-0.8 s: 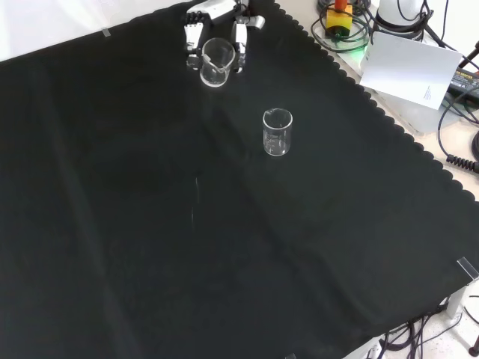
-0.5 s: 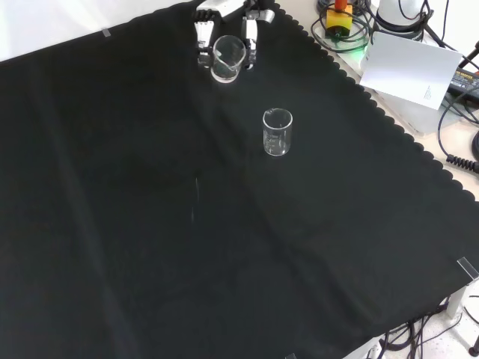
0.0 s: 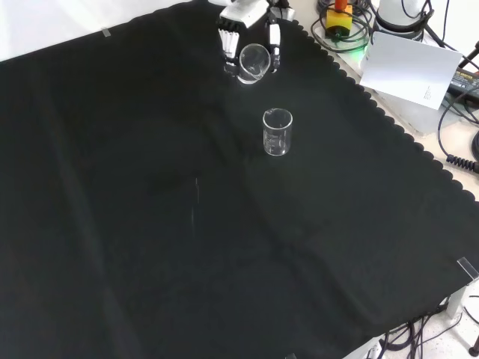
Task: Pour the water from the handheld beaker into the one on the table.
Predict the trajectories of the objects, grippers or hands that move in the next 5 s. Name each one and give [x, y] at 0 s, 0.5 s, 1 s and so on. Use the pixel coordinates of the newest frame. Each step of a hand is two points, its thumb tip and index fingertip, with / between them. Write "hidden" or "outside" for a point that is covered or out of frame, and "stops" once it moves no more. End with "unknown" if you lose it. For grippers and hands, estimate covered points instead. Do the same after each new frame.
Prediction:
clear glass beaker: [252, 64] [260, 74] [267, 81] [271, 86] [274, 87] [274, 90] [275, 92] [275, 93] [276, 92] [278, 87] [277, 85]
white five-fingered robot hand: [274, 69]/[231, 70] [281, 78]/[241, 82] [287, 83]/[247, 90] [291, 87]/[252, 97] [293, 87]/[254, 99] [294, 89]/[254, 101] [294, 90]/[254, 102] [294, 90]/[254, 103] [296, 89]/[254, 102] [298, 84]/[257, 96] [296, 81]/[255, 93]

